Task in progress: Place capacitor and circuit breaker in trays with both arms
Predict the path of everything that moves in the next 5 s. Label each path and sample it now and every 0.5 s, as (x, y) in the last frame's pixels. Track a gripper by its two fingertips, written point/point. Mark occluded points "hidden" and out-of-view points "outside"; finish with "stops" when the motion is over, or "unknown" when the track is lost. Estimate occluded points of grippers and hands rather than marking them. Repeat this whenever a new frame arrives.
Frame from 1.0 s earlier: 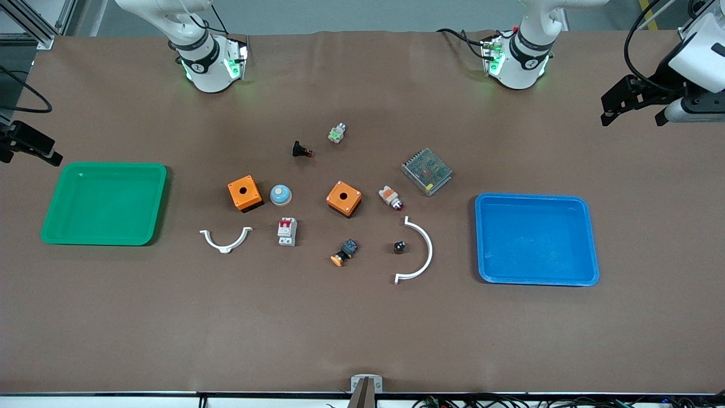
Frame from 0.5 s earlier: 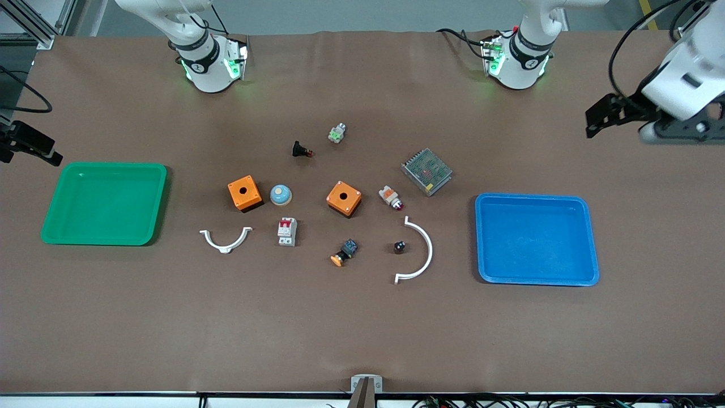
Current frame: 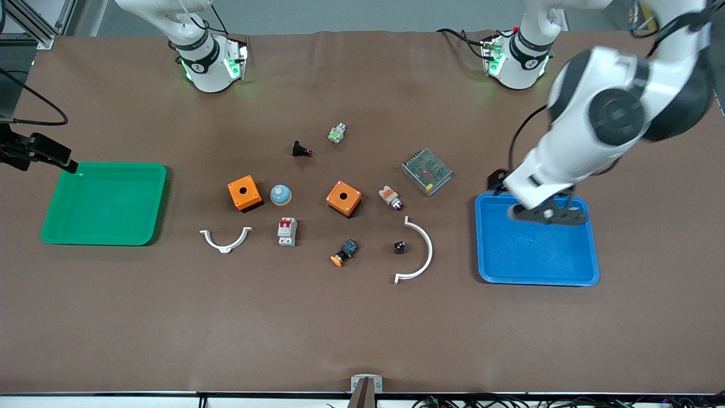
small black capacitor: (399, 246) (399, 246) hidden hidden hidden (426, 260) (514, 258) (537, 251) (533, 246) (540, 246) (540, 246)
white and red circuit breaker: (287, 231) (287, 231) (287, 231) (287, 231) (287, 231) (287, 231) (287, 231) (277, 230) (152, 202) (80, 193) (72, 195)
robot's left gripper: (496, 192)/(537, 196) (411, 239)/(441, 237) (391, 248)/(413, 244) (389, 250)/(406, 247) (393, 255)/(404, 253) (436, 269)/(448, 266) (523, 263)/(535, 261) (539, 255)/(551, 252) (533, 249)/(544, 247) (544, 250)/(576, 243) (599, 183)/(643, 179)
robot's right gripper: (30, 167)/(74, 169) (113, 185)/(153, 182) (222, 209)/(255, 208) (263, 214)/(295, 214) (263, 223)/(293, 224) (267, 227)/(296, 228) (279, 230)/(291, 231) (271, 228)/(284, 229) (142, 199)/(158, 202) (48, 191)/(62, 191) (70, 195)/(83, 194)

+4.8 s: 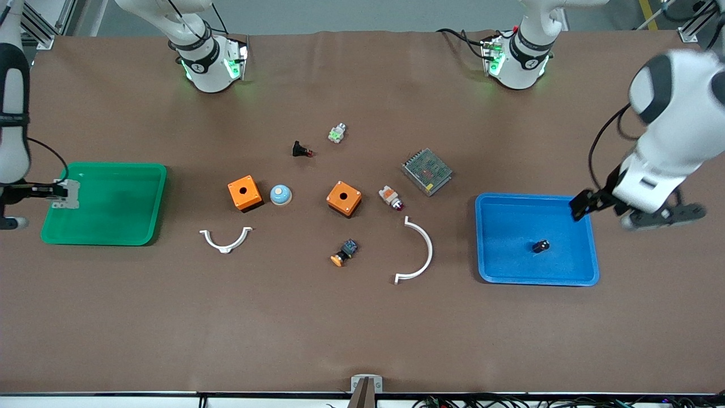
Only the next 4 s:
white and red circuit breaker: (66, 194) (81, 197) (93, 199) (99, 201) stops
robot's left gripper: (576, 217)/(615, 212) (617, 155)/(666, 154) (614, 146)/(665, 147) (617, 143)/(668, 144) (615, 142)/(665, 144) (614, 142)/(665, 144) (614, 141)/(665, 142) stops
robot's right gripper: (52, 193)/(66, 193) (77, 195)/(90, 195) (85, 198)/(97, 199) (88, 199)/(100, 200) (70, 193)/(99, 193) (63, 166)/(94, 167) (51, 157)/(90, 158) (13, 164)/(57, 166) (18, 168)/(62, 170)

